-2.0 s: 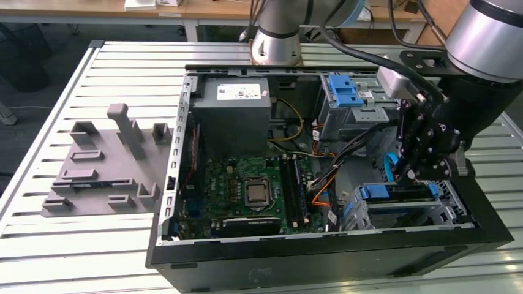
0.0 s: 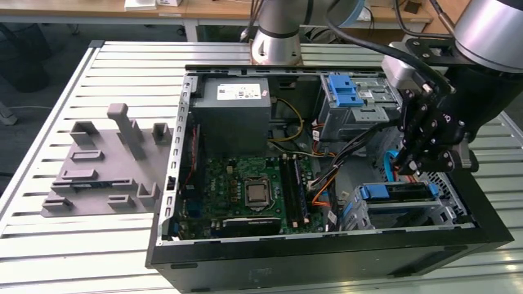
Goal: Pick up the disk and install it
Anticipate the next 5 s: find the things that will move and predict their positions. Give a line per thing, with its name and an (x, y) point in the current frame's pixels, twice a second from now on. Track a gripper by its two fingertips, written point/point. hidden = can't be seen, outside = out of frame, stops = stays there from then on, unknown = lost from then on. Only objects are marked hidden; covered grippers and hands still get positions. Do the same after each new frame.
gripper: (402, 163)/(406, 172) (400, 159)/(403, 166) (402, 162)/(403, 165) (403, 166)/(405, 170) (403, 169)/(405, 173) (404, 172)/(405, 176) (403, 173)/(405, 176) (403, 174)/(405, 178) (404, 177)/(406, 181) stops

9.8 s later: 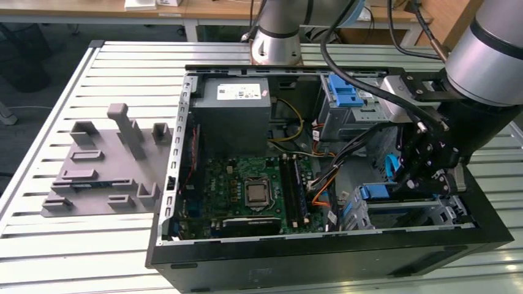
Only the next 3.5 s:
gripper: (401, 180)/(405, 188) (401, 180)/(405, 188) (401, 176)/(407, 189) (402, 175)/(408, 188) (403, 174)/(409, 186) (404, 172)/(411, 184) (406, 173)/(410, 182) (408, 177)/(408, 178)

